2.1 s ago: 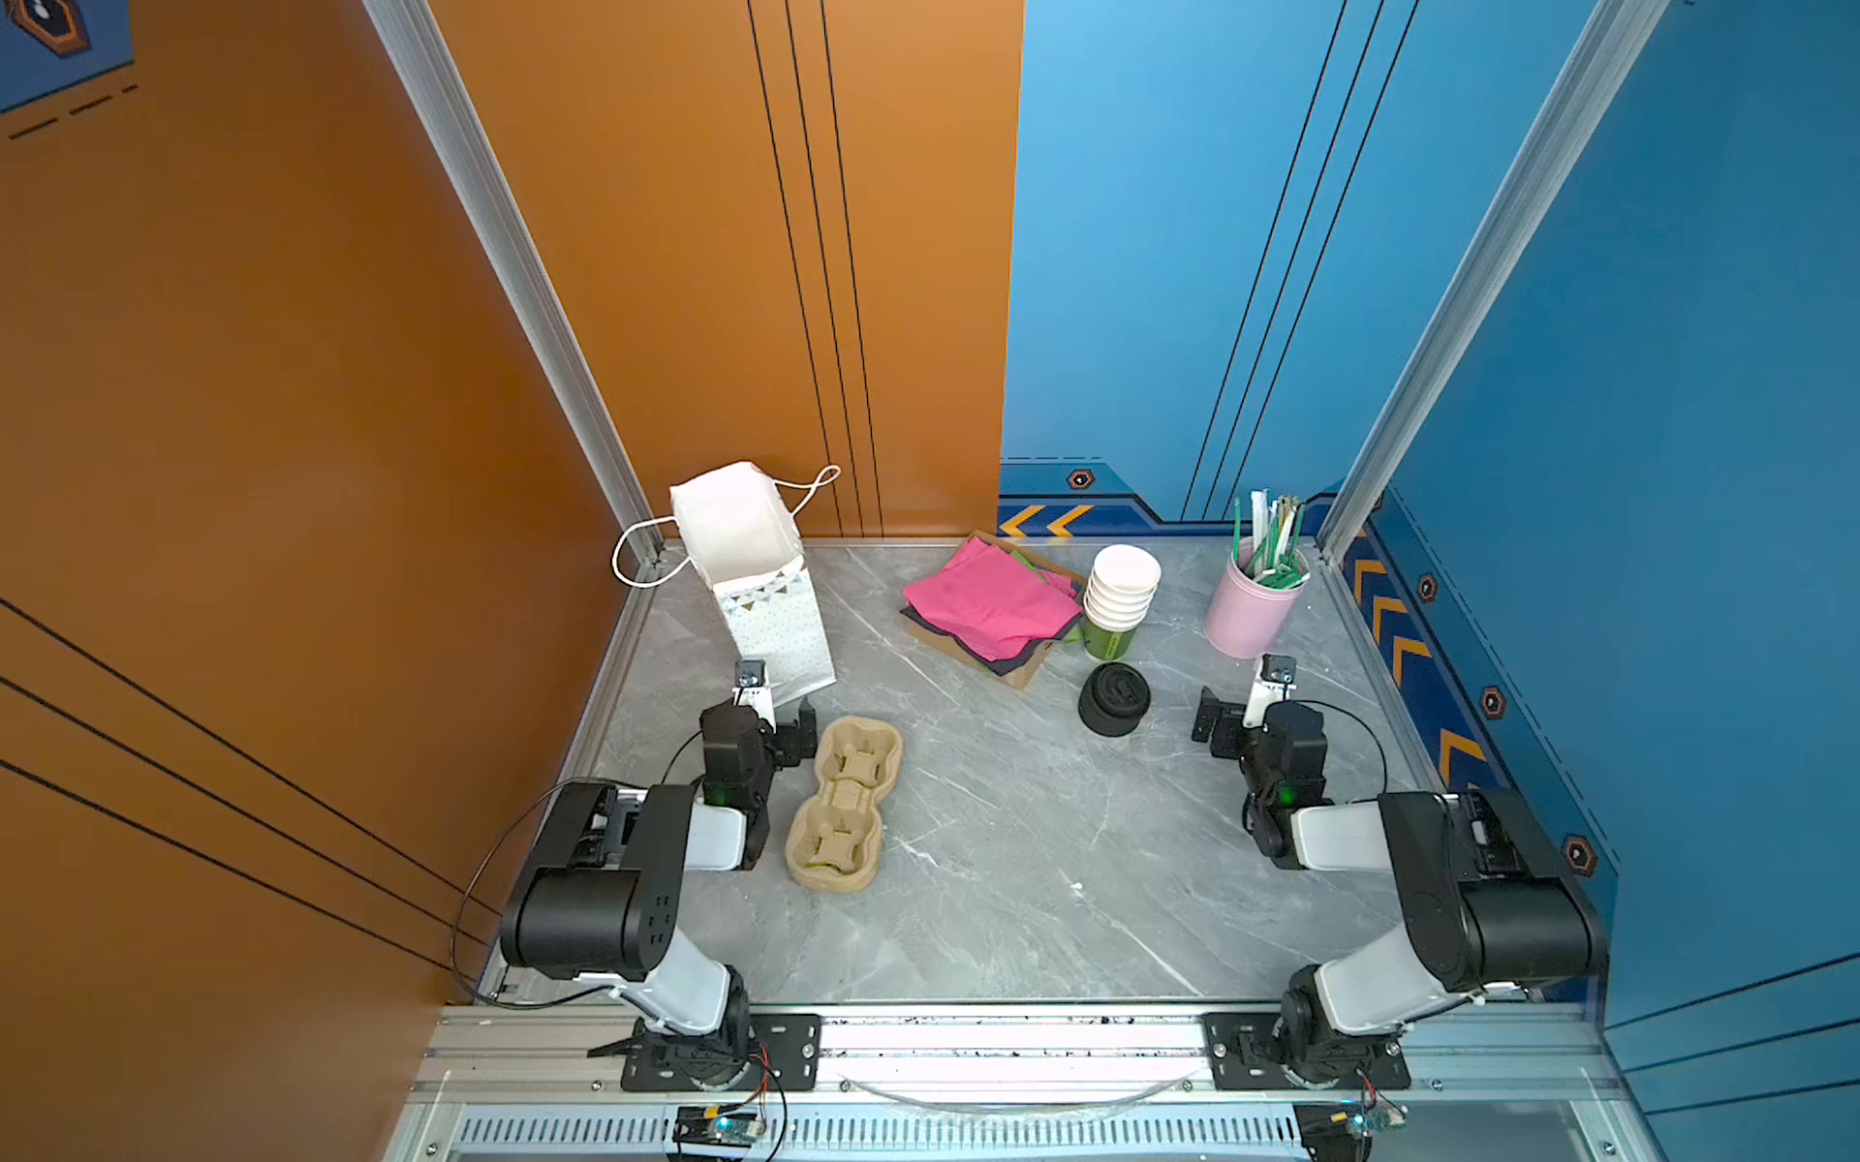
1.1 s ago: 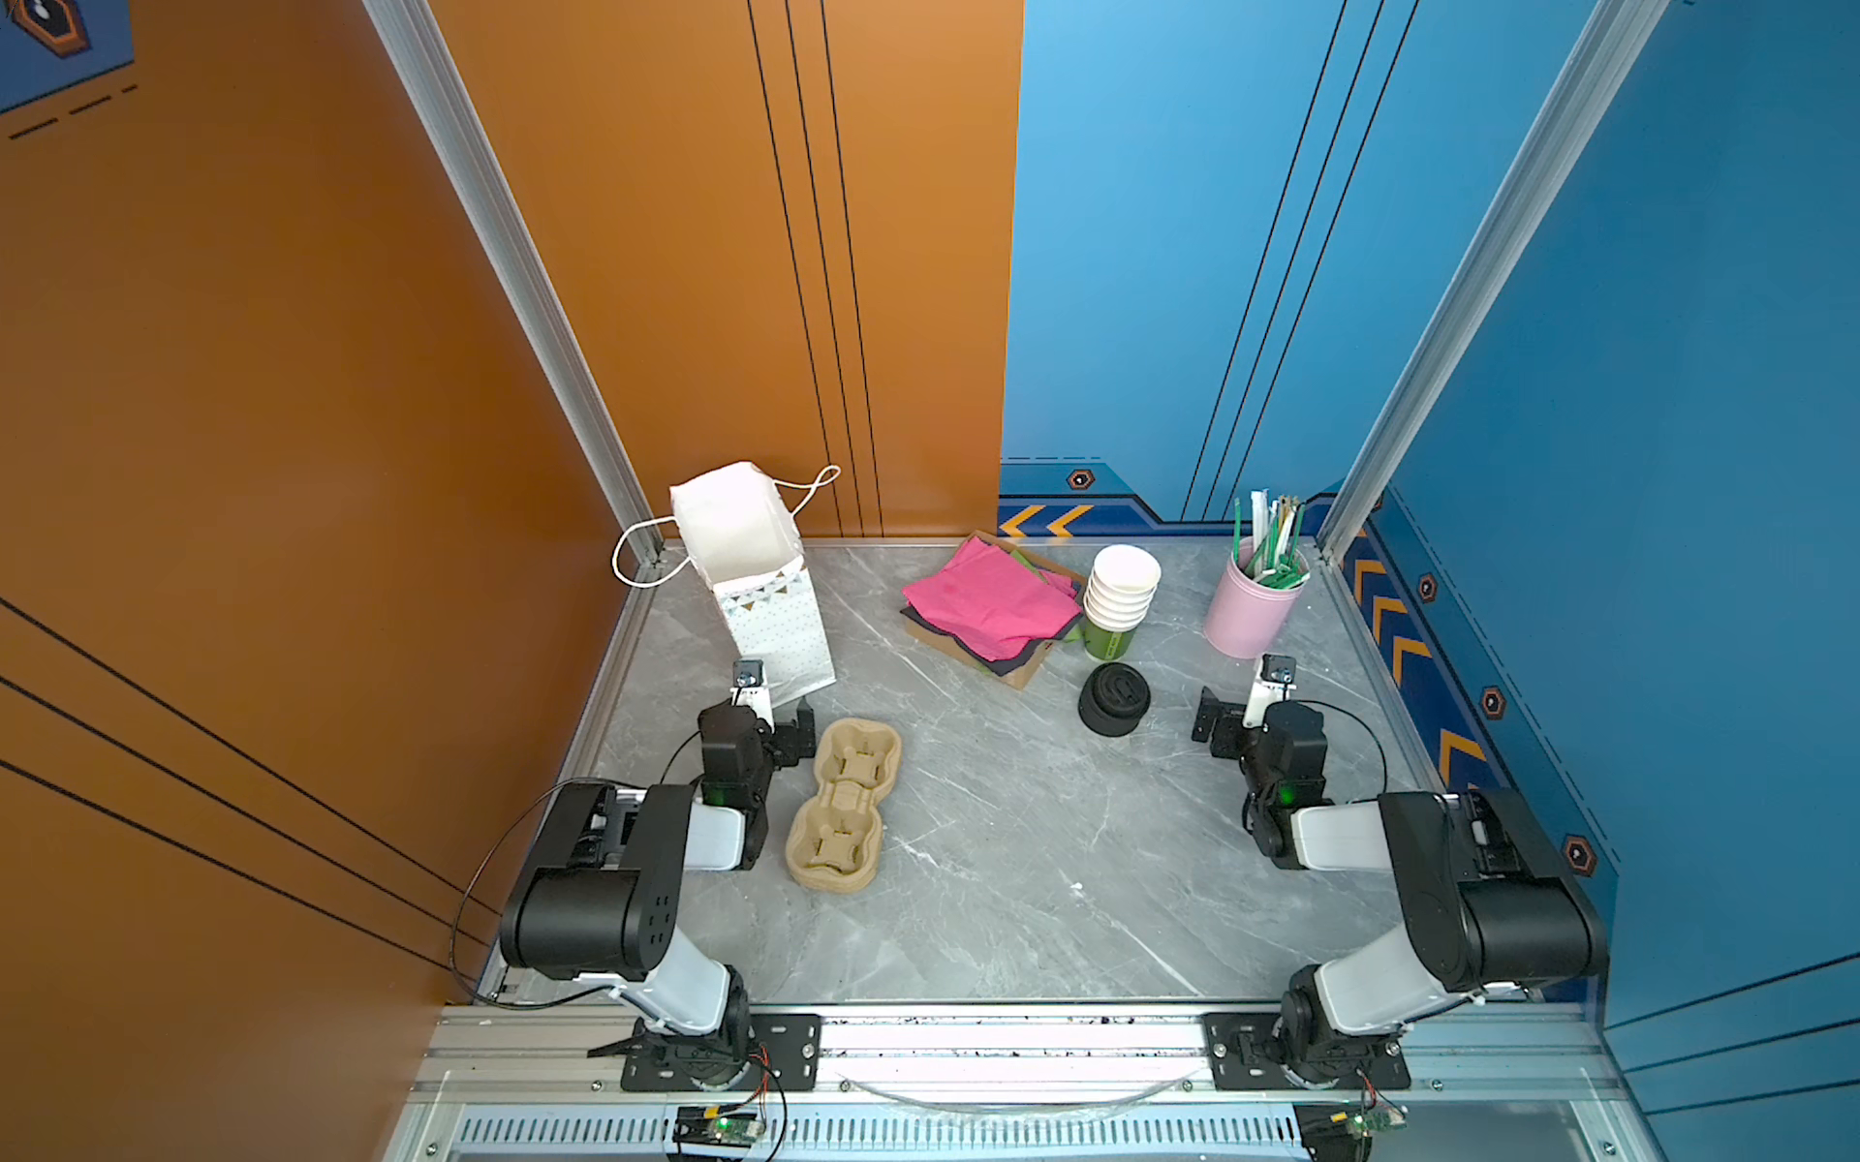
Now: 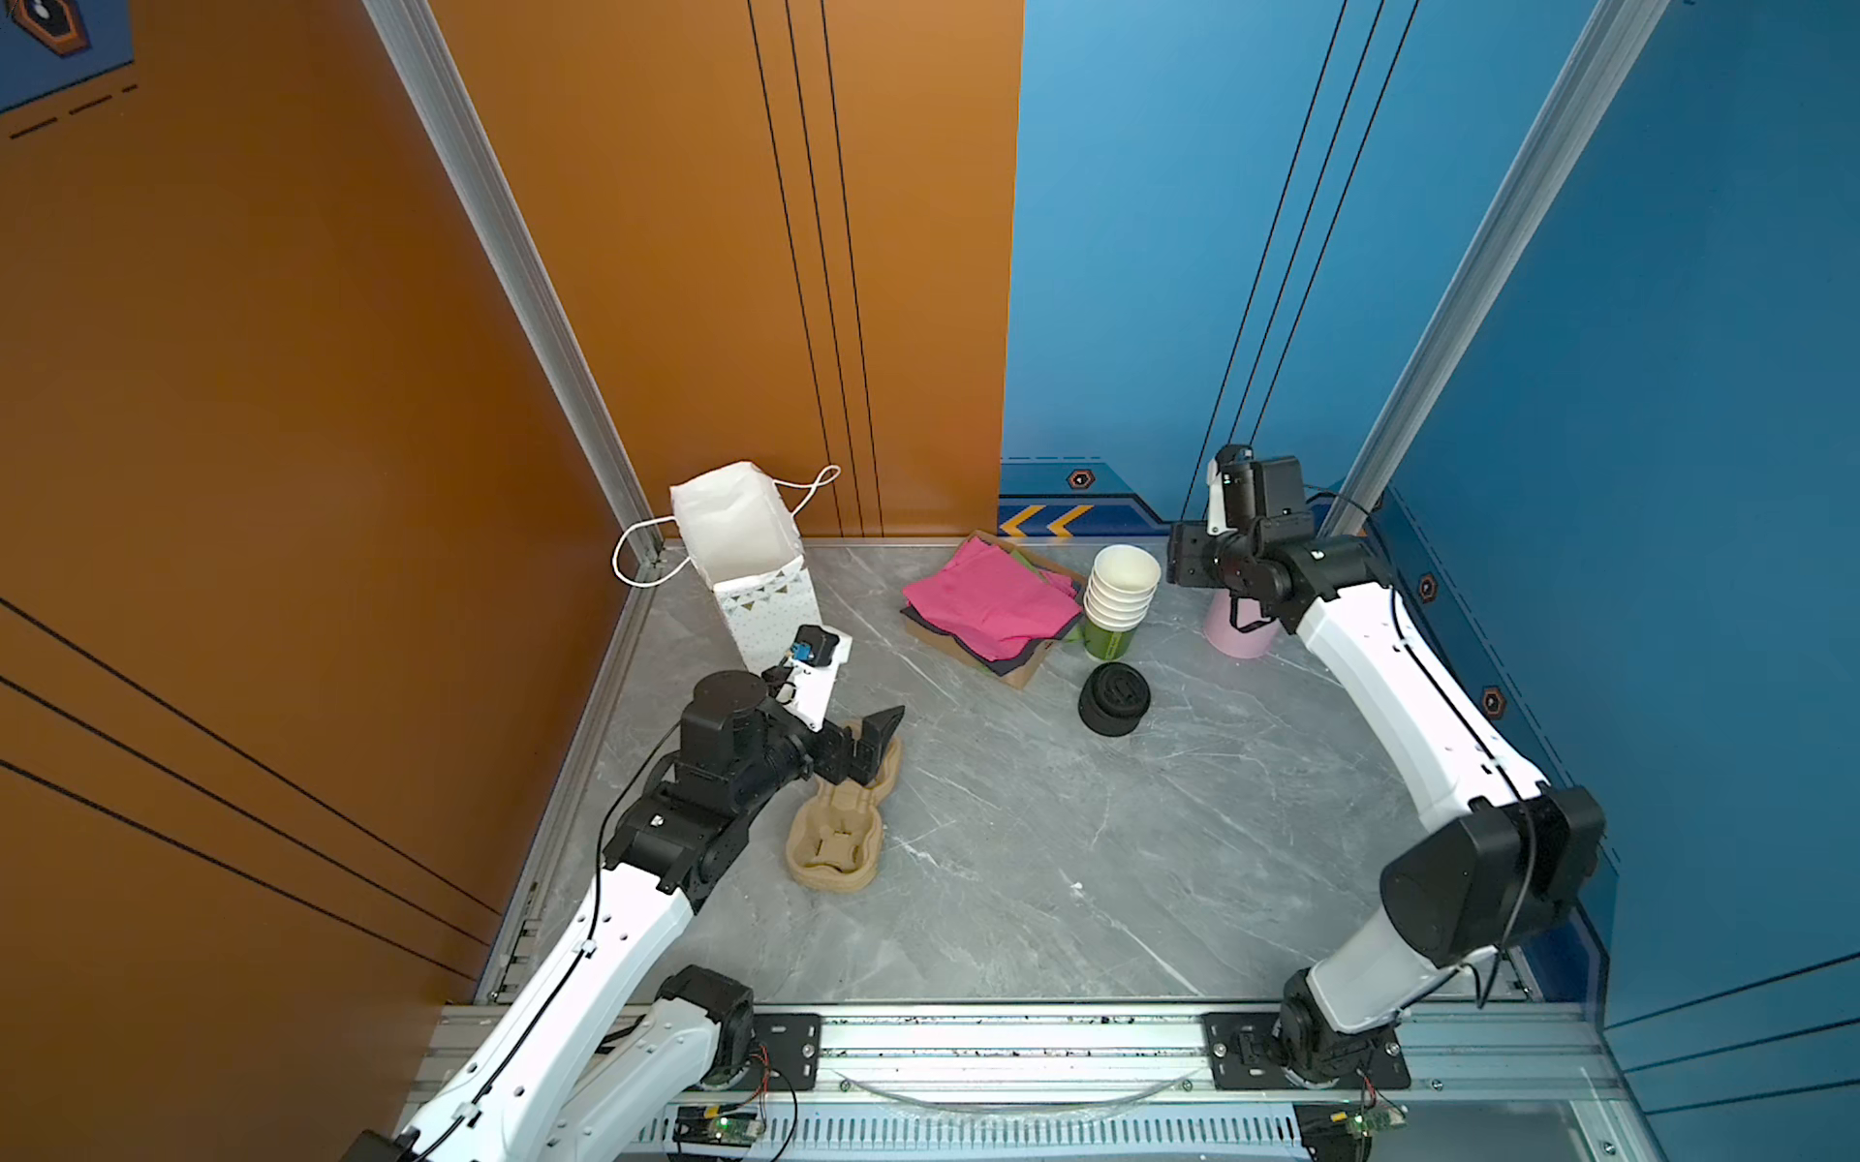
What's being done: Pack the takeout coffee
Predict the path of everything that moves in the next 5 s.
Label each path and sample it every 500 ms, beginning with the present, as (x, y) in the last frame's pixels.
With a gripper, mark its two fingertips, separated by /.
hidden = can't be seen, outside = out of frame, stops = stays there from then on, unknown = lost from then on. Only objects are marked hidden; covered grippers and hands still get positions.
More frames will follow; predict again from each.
robot's right gripper: (1172, 548)/(1225, 550) (1155, 560)/(1182, 564) (1156, 567)/(1160, 568) (1153, 566)/(1154, 566) (1152, 553)/(1154, 554) (1162, 561)/(1172, 564) (1174, 578)/(1179, 579) (1174, 580)/(1177, 581) (1168, 570)/(1171, 571) (1157, 581)/(1166, 583) (1155, 581)/(1156, 581)

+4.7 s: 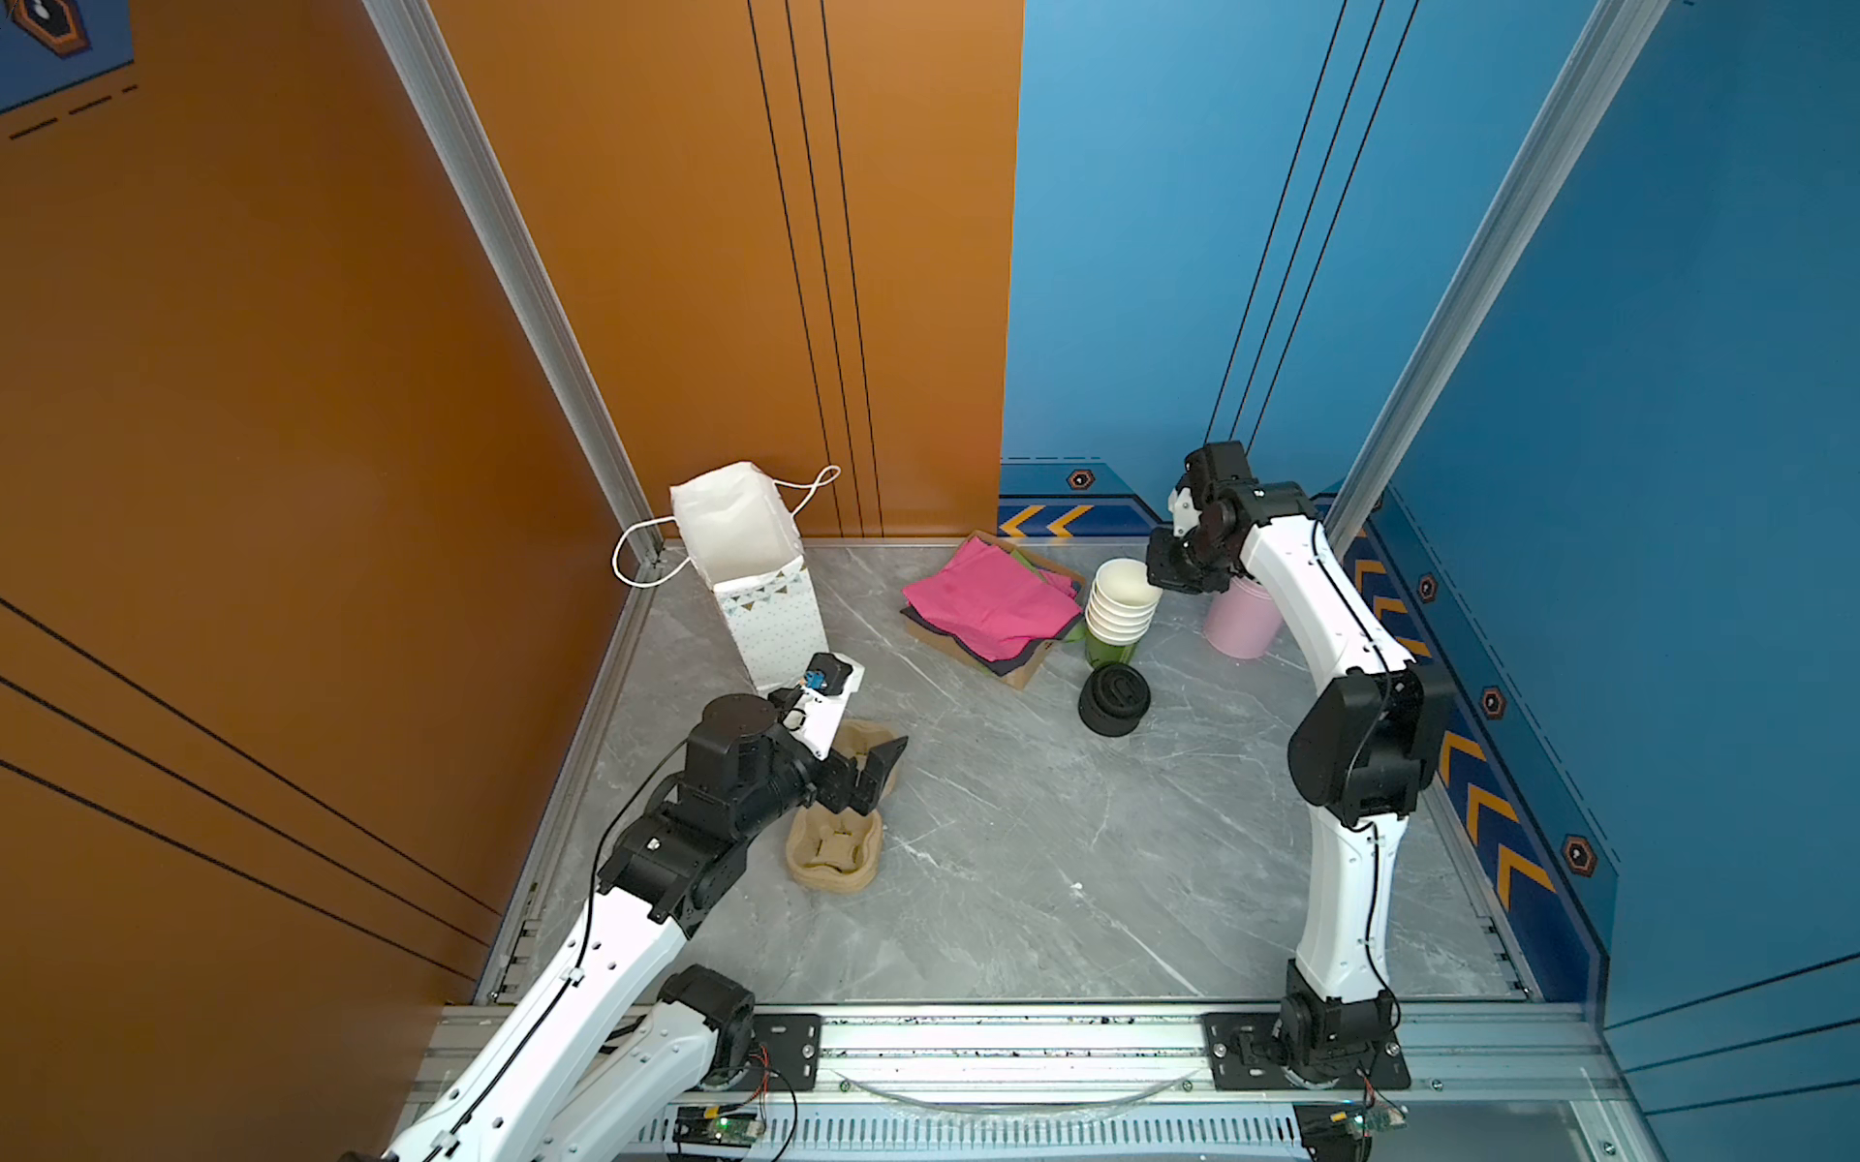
white paper cup: (1122, 596) (1122, 589) (1123, 573) (1107, 552) (1054, 645) (1020, 771) (1015, 788) stops
robot's left gripper: (842, 697)/(905, 740) (842, 697)/(905, 740) (842, 697)/(905, 740) (841, 696)/(905, 740) (841, 696)/(904, 740) (853, 707)/(916, 753) (860, 710)/(923, 754) (865, 713)/(928, 755) (870, 715)/(932, 759) (884, 723)/(944, 770) (886, 724)/(946, 772)
robot's right gripper: (1152, 579)/(1161, 581) (1155, 579)/(1157, 579) (1155, 565)/(1157, 565) (1181, 496)/(1183, 496) (1069, 636)/(1072, 635) (1046, 750)/(1048, 750) (1042, 758)/(1044, 757) (1032, 770)/(1055, 762) (1086, 686)/(1151, 681) (1106, 684)/(1174, 682) (1099, 688)/(1160, 685)

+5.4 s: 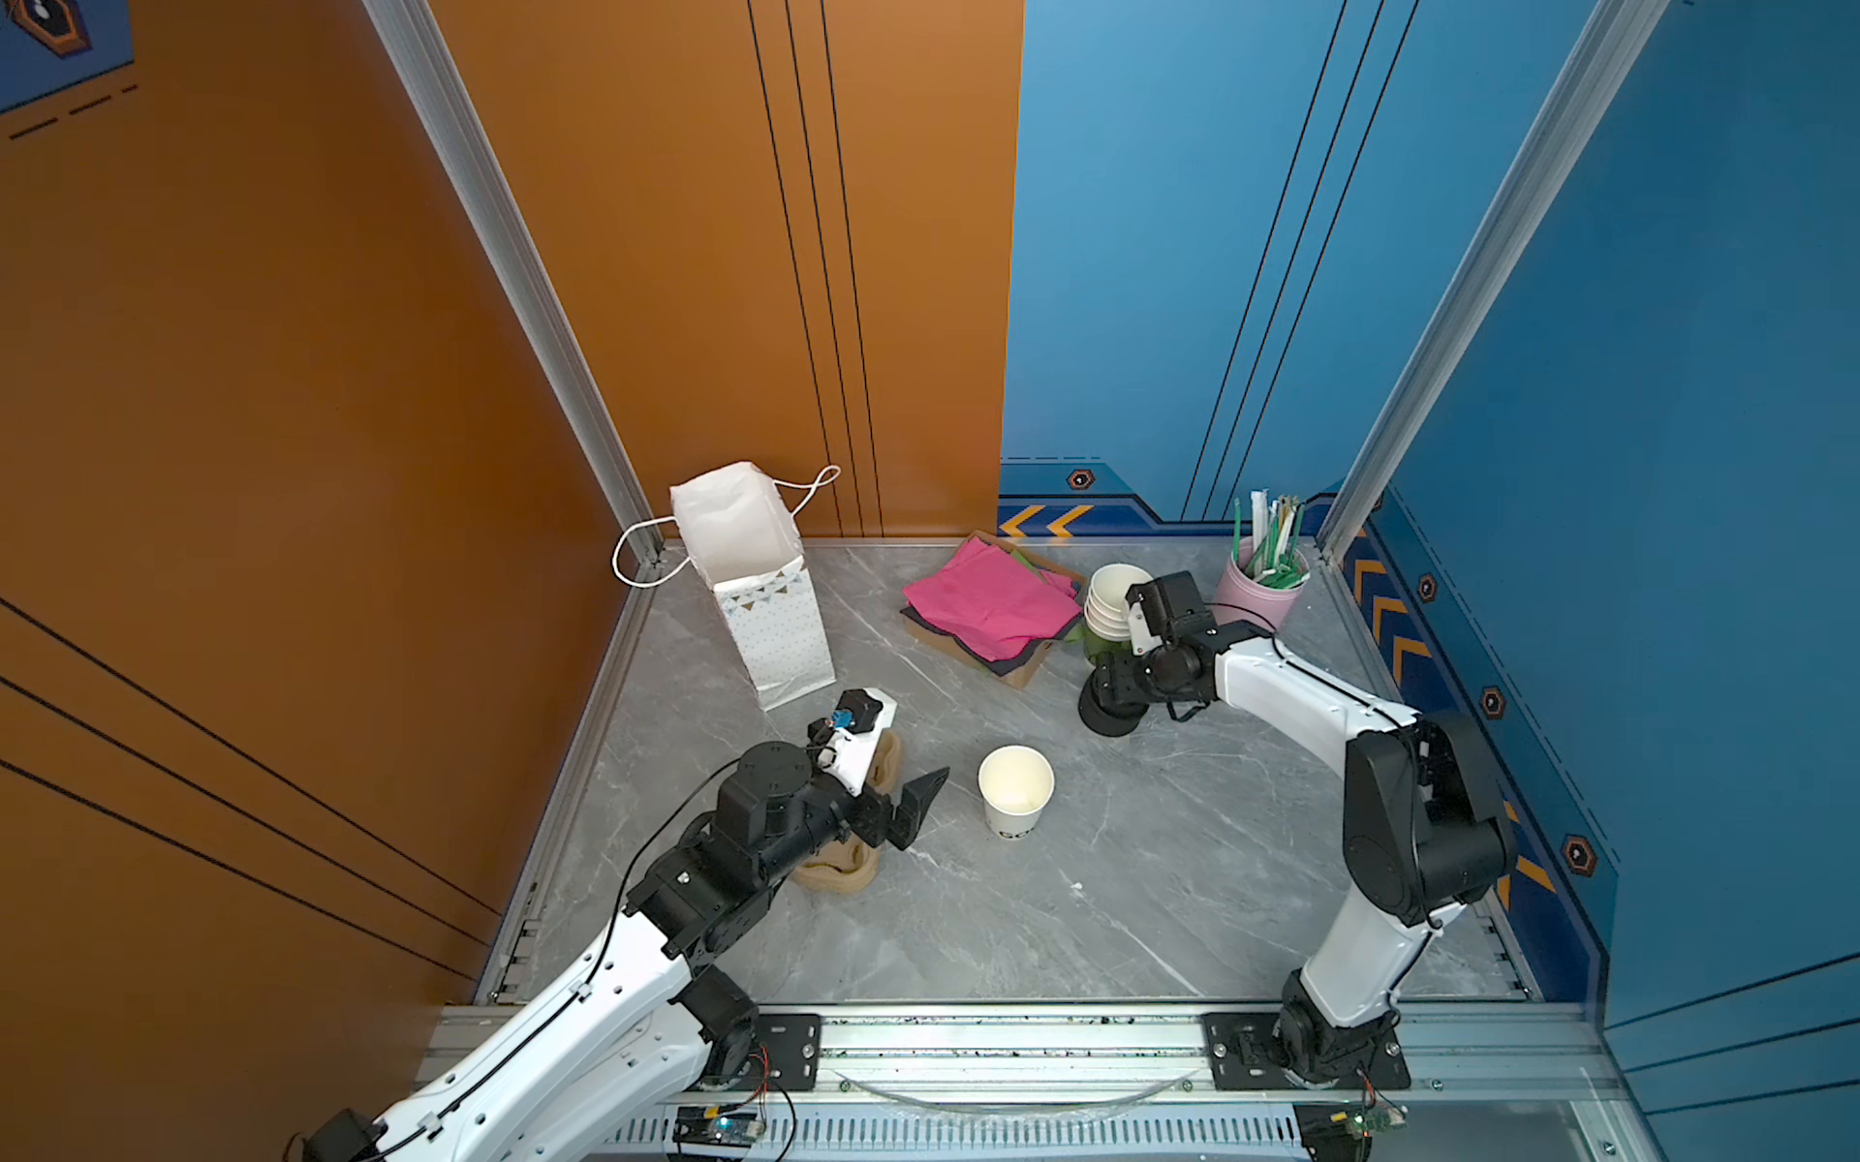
black cup lid: (1116, 691) (1116, 691) (1116, 691) (1116, 691) (1115, 691) (1111, 691) (1108, 688) (1105, 678) (1061, 700) (1027, 757) (1016, 772)
robot's right gripper: (1096, 685)/(1152, 682) (1093, 679)/(1145, 675) (1097, 646)/(1155, 642) (1099, 686)/(1157, 680) (1094, 692)/(1146, 687) (1094, 692)/(1139, 687) (1095, 687)/(1139, 682) (1093, 682)/(1137, 675) (1048, 714)/(1092, 692) (1014, 781)/(1052, 749) (1008, 792)/(1046, 760)

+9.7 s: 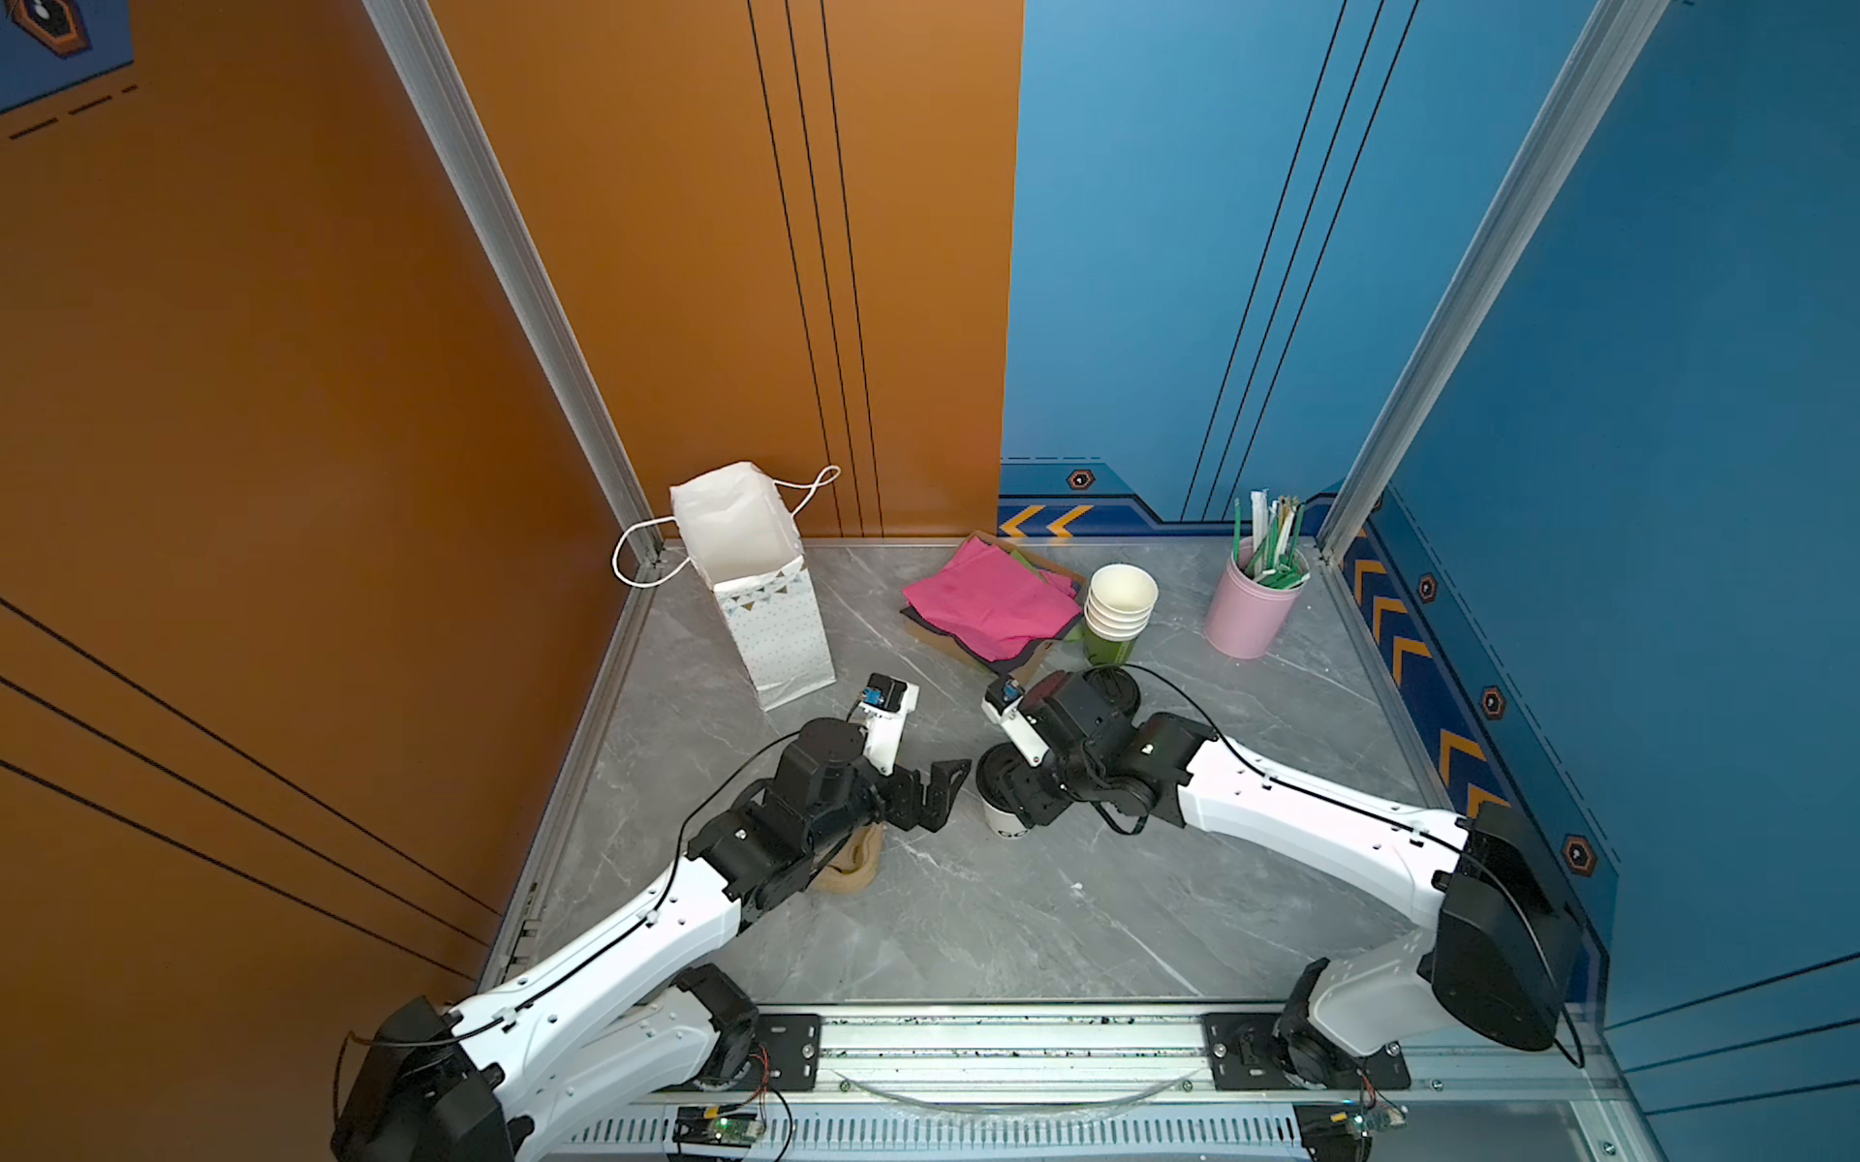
robot's left gripper: (907, 733)/(969, 762) (911, 731)/(973, 759) (912, 734)/(973, 761) (913, 732)/(974, 759) (916, 730)/(977, 755) (932, 716)/(975, 722) (955, 734)/(991, 736) (959, 749)/(992, 751) stops

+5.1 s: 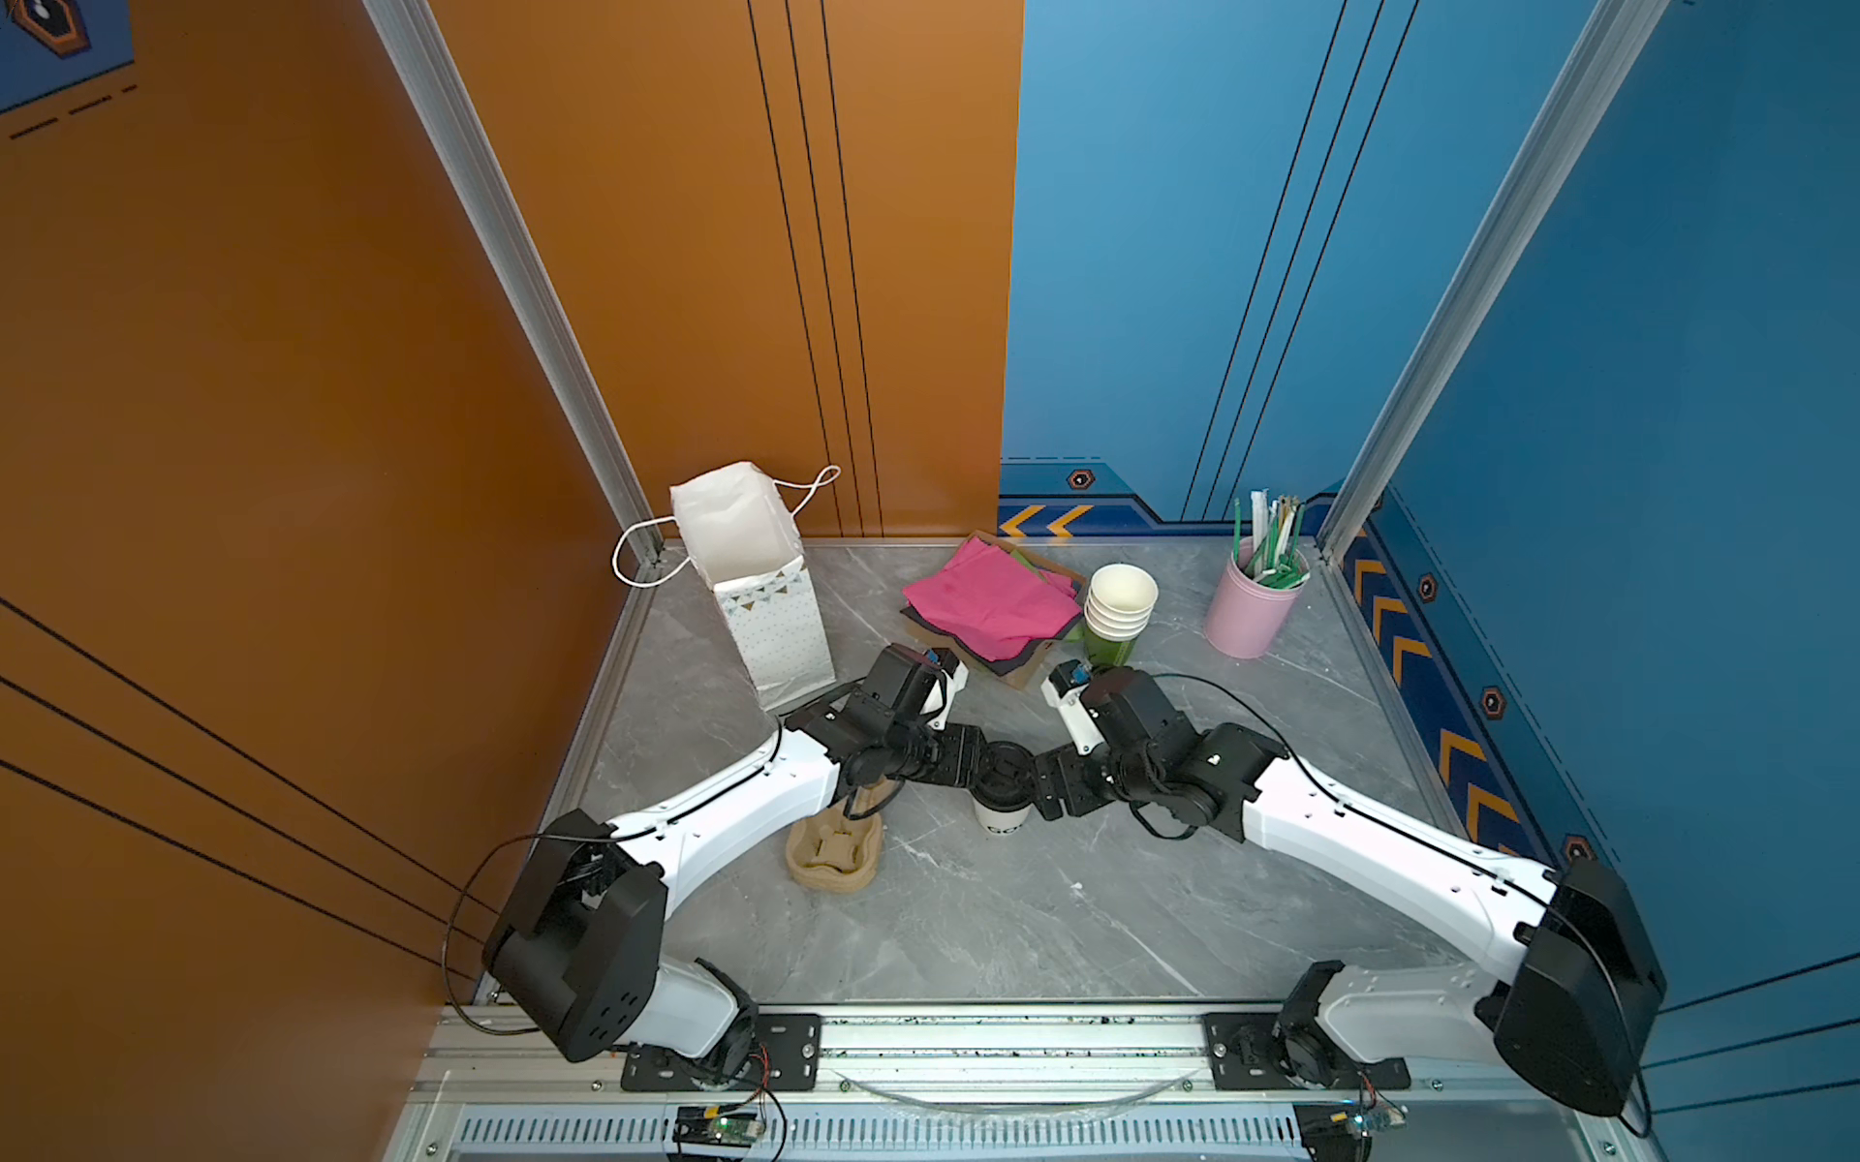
robot's left gripper: (959, 752)/(994, 756) (960, 752)/(995, 757) (960, 752)/(996, 757) (960, 753)/(996, 757) (960, 756)/(996, 761) (948, 757)/(992, 763) (946, 743)/(988, 747) (953, 754)/(987, 755) (956, 755)/(987, 757) (948, 754)/(983, 756) (917, 722)/(968, 730)
robot's right gripper: (1019, 783)/(1076, 760) (1034, 756)/(1077, 762) (1023, 768)/(1059, 775) (1019, 767)/(1055, 768) (1015, 764)/(1051, 764) (1019, 751)/(1062, 752) (1020, 758)/(1063, 757) (1012, 763)/(1053, 758) (1014, 765)/(1053, 759) (1014, 763)/(1055, 756) (995, 726)/(1049, 714)

